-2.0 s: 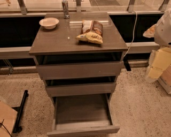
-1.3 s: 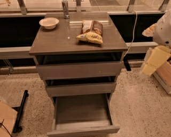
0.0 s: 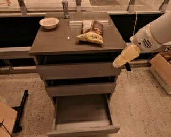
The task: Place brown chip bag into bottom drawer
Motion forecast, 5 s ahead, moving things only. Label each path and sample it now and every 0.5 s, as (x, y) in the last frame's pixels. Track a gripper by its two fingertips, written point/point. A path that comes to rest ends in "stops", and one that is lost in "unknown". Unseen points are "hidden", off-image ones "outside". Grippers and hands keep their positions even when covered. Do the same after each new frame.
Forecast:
brown chip bag: (91, 32) (91, 32) (91, 32) (91, 32) (91, 32) (91, 32) (90, 30) (93, 29) (93, 34) (93, 42) (89, 56)
robot gripper: (114, 66)/(130, 39) (97, 52)/(112, 31) (90, 47)/(104, 28) (87, 45)/(101, 28) (81, 41)/(96, 26) (79, 37)/(92, 25) (79, 35)/(89, 26) (85, 33)/(89, 28) (87, 38)/(90, 35) (88, 47)/(90, 43) (85, 66)/(87, 60)

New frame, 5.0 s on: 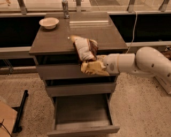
brown chip bag: (89, 56) (84, 81) (81, 93) (81, 89) (81, 90) (87, 94) (91, 96) (92, 98) (92, 98) (91, 104) (91, 111)
robot gripper: (85, 66)/(87, 60) (87, 86)/(88, 80) (89, 96)/(90, 90) (84, 90)/(85, 85) (84, 90)/(85, 85) (88, 94)/(89, 90) (91, 95)/(92, 92) (93, 97)/(93, 94) (92, 97)/(93, 94) (92, 103)/(92, 100) (91, 108)/(92, 105)

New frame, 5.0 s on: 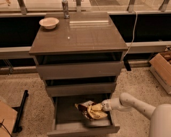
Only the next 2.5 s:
brown chip bag: (91, 111) (92, 114) (94, 115) (95, 114) (94, 117) (92, 120)
robot gripper: (91, 108)/(92, 105) (92, 111)/(92, 108) (94, 112)/(94, 109) (95, 111)/(95, 108) (94, 111)/(96, 106) (94, 111)/(97, 104)

